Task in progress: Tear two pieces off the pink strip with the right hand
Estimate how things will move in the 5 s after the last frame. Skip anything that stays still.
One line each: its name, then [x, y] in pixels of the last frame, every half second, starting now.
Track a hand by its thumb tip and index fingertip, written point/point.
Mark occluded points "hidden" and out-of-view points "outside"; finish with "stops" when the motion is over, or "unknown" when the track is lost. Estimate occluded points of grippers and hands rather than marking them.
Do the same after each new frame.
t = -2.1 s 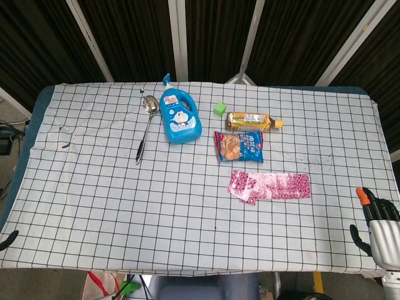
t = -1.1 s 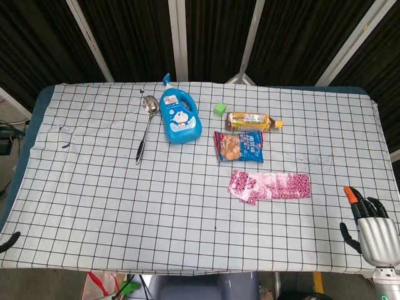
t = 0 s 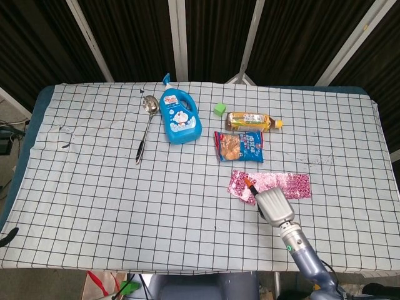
pink patterned card: [238, 184] [238, 184] [238, 184] [237, 183] [236, 183] [234, 183] [232, 183] [227, 184] [217, 187] [210, 190] [209, 191]
right robot hand: [259, 205]/[246, 179] [253, 207]/[239, 182] [251, 206]/[240, 185] [248, 205]/[237, 184] [238, 206]/[227, 186] [237, 204]/[227, 184] [240, 203]/[230, 183] [235, 205]/[225, 184] [224, 207]/[215, 187] [221, 208]/[211, 188] [239, 203]/[229, 183]

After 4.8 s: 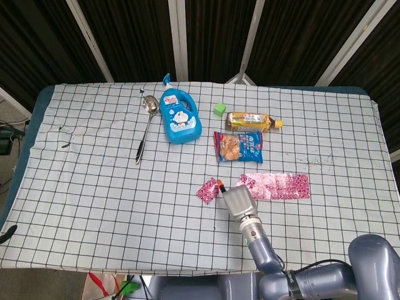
pink patterned card: [244, 187] [244, 187] [244, 188] [242, 189] [237, 197] [231, 209] [230, 211] [229, 211] [228, 220] [228, 227] [228, 228]
right robot hand: [229, 202]/[219, 181] [254, 206]/[244, 184] [256, 207]/[246, 186] [255, 209]/[244, 188] [250, 216]/[239, 197] [245, 228]/[233, 209] [244, 230]/[230, 210] [245, 227]/[232, 208] [243, 233]/[229, 213] [241, 230]/[226, 208] [273, 205]/[265, 178]

